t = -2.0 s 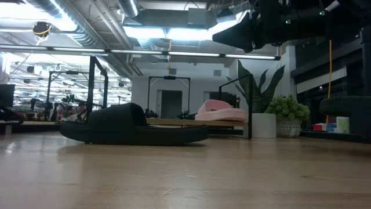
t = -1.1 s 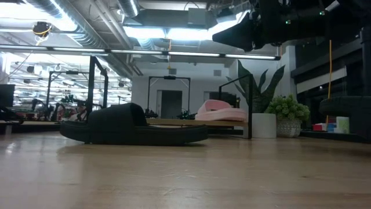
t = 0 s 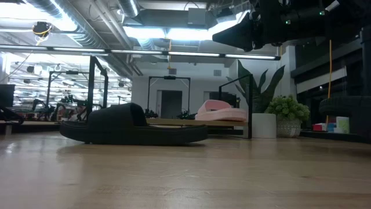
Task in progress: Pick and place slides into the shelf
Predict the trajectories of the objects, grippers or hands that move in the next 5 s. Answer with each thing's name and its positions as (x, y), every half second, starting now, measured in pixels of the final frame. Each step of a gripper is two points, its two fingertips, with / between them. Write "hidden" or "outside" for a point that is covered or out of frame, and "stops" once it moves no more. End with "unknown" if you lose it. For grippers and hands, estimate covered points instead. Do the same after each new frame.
pink slide sandal: hidden (5, 84) (34, 51) (97, 16) (113, 25) (143, 30) (162, 61) (173, 79) (181, 94) (182, 100) (181, 104)
robot's left gripper: outside outside (20, 18)/(20, 18) outside (121, 17)/(121, 17) (141, 25)/(141, 25) (157, 54)/(157, 54) (168, 74)/(168, 74) (173, 88)/(173, 88) (175, 88)/(175, 88) (175, 93)/(175, 93)

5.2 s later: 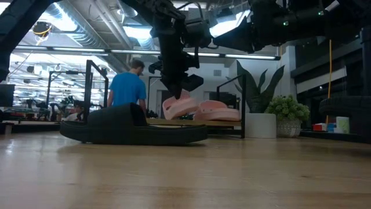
robot's left gripper: (175, 95)/(175, 95) (179, 95)/(182, 96) (181, 95)/(183, 96) (181, 93)/(186, 96) (187, 77)/(192, 81) (180, 66)/(184, 71) (177, 55)/(182, 59) (149, 50)/(151, 51) (124, 44)/(124, 44) (105, 46)/(105, 46) (85, 54)/(85, 54)
robot's right gripper: (210, 36)/(210, 37) (210, 37)/(210, 37) (210, 37)/(210, 37) (210, 38)/(210, 38) (210, 39)/(210, 39) (212, 48)/(212, 48) (214, 47)/(213, 47) (215, 44)/(215, 44) stops

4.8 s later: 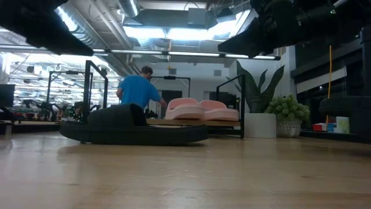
robot's left gripper: (92, 53)/(92, 53) (74, 52)/(74, 52) (73, 52)/(73, 52) (74, 47)/(74, 46) (75, 47)/(75, 47) (87, 63)/(87, 63) (84, 65)/(84, 65) (80, 73)/(80, 73) (80, 73)/(80, 73) (79, 73)/(79, 73) (68, 67)/(68, 67)
robot's right gripper: (215, 43)/(214, 43) (214, 40)/(214, 40) (214, 38)/(213, 39) (214, 38)/(213, 39) (214, 38)/(213, 39) (214, 38)/(213, 39) (214, 38)/(213, 39) (213, 36)/(213, 37) (206, 13)/(206, 14) (176, 27)/(176, 27) (158, 46)/(158, 46)

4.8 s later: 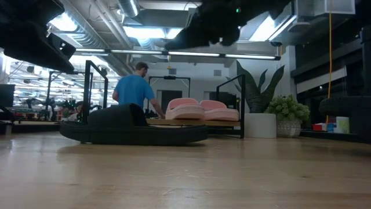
robot's left gripper: (72, 71)/(72, 71) (61, 57)/(61, 57) (56, 44)/(56, 44) (56, 44)/(56, 44) (55, 49)/(55, 49) (55, 50)/(55, 50) (55, 50)/(55, 50) (55, 50)/(55, 50) (55, 51)/(55, 51) (54, 56)/(54, 56) (54, 58)/(54, 58)
robot's right gripper: (162, 44)/(162, 44) (160, 56)/(160, 56) (158, 53)/(157, 49) (143, 76)/(137, 64) (134, 104)/(128, 91) (131, 101)/(125, 88) (125, 96)/(119, 82) (131, 102)/(125, 90) (126, 115)/(119, 101) (120, 109)/(115, 96) (121, 107)/(118, 99)

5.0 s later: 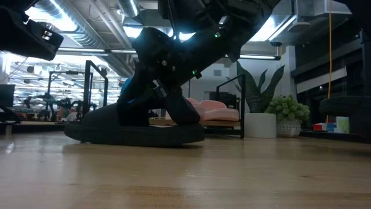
black slide sandal: (133, 127) (136, 126) (138, 124) (140, 104) (143, 67) (147, 62) (152, 79) (153, 85) (154, 91) (155, 98) (156, 98)
robot's right gripper: (121, 107)/(118, 99) (121, 107)/(118, 99) (120, 104)/(119, 101) (119, 78)/(119, 77) (133, 45)/(133, 45) (145, 47)/(145, 47) (149, 67)/(149, 66) (151, 76)/(152, 75) (153, 77)/(153, 76) (153, 82)/(153, 81) (154, 85)/(154, 84)

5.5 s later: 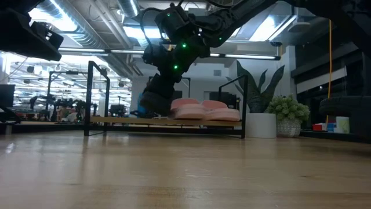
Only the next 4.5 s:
black slide sandal: (157, 99) (156, 103) (156, 104) (156, 104) (155, 104) (155, 104) (156, 106) stops
robot's right gripper: (154, 86)/(155, 84) (154, 88)/(155, 86) (154, 89)/(155, 86) (154, 88)/(156, 83) (154, 88)/(156, 83) (155, 89)/(157, 84) (153, 94)/(156, 89) (156, 91)/(158, 86) (150, 92)/(153, 87) (149, 92)/(151, 87)

